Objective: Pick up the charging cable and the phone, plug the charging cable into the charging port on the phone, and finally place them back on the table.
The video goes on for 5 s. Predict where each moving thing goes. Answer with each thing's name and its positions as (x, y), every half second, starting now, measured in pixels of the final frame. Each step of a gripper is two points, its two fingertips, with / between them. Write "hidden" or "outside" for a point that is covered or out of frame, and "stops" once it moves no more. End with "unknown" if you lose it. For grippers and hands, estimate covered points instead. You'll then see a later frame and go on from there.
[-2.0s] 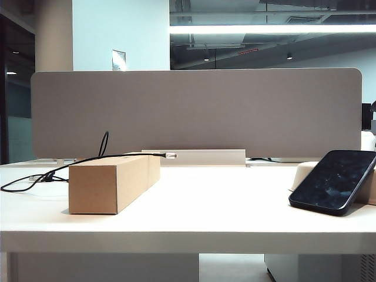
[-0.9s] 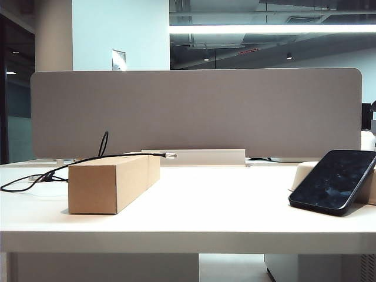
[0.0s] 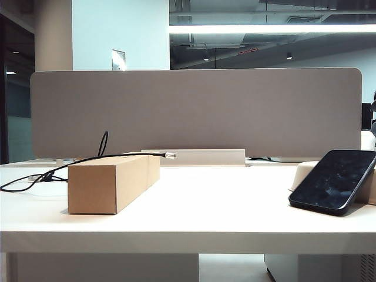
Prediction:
black smartphone: (333, 182) (333, 182) (333, 182) (333, 182) (333, 182) (333, 182) (333, 182) (330, 177) (323, 151) (321, 118) (324, 99)
robot's left gripper: outside outside outside (35, 33)/(36, 33) (94, 60)/(94, 60) (119, 86)/(128, 84) (120, 67)/(130, 65) (119, 61)/(129, 59) (121, 61)/(130, 60) (163, 87)/(169, 89) (179, 106)/(185, 107)
robot's right gripper: outside outside outside outside (359, 148)/outside (342, 166)/outside (330, 183)/(370, 211) (328, 191)/(347, 208) (322, 182)/(323, 184) (311, 114)/(313, 116) (316, 114)/(317, 116)

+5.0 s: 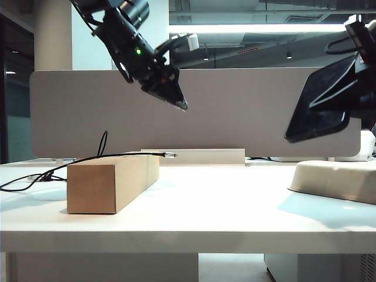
black smartphone: (324, 99) (327, 105) (327, 105) (327, 105) (327, 105) (327, 105) (327, 105) (326, 101) (324, 88) (309, 34) (301, 4)
black charging cable: (81, 162) (81, 162) (81, 162) (81, 162) (81, 162) (81, 162) (81, 162) (89, 159) (109, 152) (121, 131) (130, 113)
robot's left gripper: (179, 106)/(185, 107) (165, 135)/(169, 138) (161, 142)/(163, 146) (161, 151)/(164, 156) (164, 154)/(166, 158) (165, 156)/(167, 160) (166, 157)/(167, 159) (169, 158)/(169, 158) (207, 128)/(208, 127) (229, 77)/(229, 76) (250, 30)/(250, 28)
robot's right gripper: (316, 114)/(317, 116) (317, 120)/(319, 122) (317, 120)/(319, 122) (317, 121)/(319, 122) (317, 121)/(319, 123) (317, 121)/(319, 123) (317, 121)/(319, 123) (317, 121)/(319, 123) (313, 104)/(314, 105) (301, 45)/(302, 47) outside

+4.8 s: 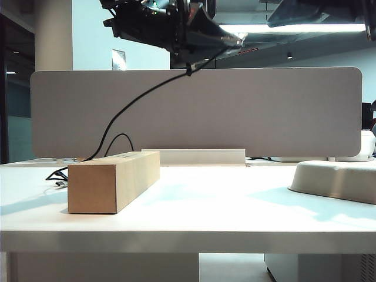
black smartphone: (301, 4) hidden hidden hidden hidden hidden hidden hidden (303, 1) (304, 2) (313, 20)
black charging cable: (126, 116) (141, 106) (143, 104) (144, 104) (144, 104) (145, 103) (146, 103) (145, 104) (144, 105) (146, 107) (160, 115)
robot's left gripper: (239, 39)/(239, 37) (273, 15)/(273, 12) (275, 1)/outside outside outside outside outside outside outside (277, 1)/outside (260, 12)/outside
robot's right gripper: (302, 4)/(303, 6) outside outside outside outside outside outside outside outside outside (313, 15)/(314, 17)

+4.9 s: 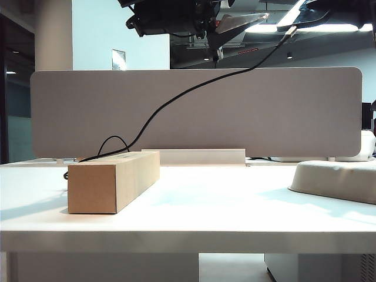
black smartphone: (310, 9) (330, 81) (333, 147) (340, 166) (343, 176) stops
black charging cable: (159, 112) (170, 137) (176, 158) (178, 160) stops
robot's left gripper: (264, 11)/outside (203, 43)/(203, 43) (111, 47)/(112, 47) (104, 25)/(105, 25) (104, 26)/(104, 25) (99, 9)/(99, 9) (78, 30)/(79, 30) (61, 23)/(62, 23) (37, 49)/(37, 49) (21, 95)/(22, 94) (5, 114)/(6, 114)
robot's right gripper: (312, 12)/(312, 14) (328, 89)/(330, 91) (334, 152)/(336, 154) (344, 171)/(346, 173) (341, 177)/outside (359, 156)/outside outside (369, 76)/(373, 79) outside outside outside

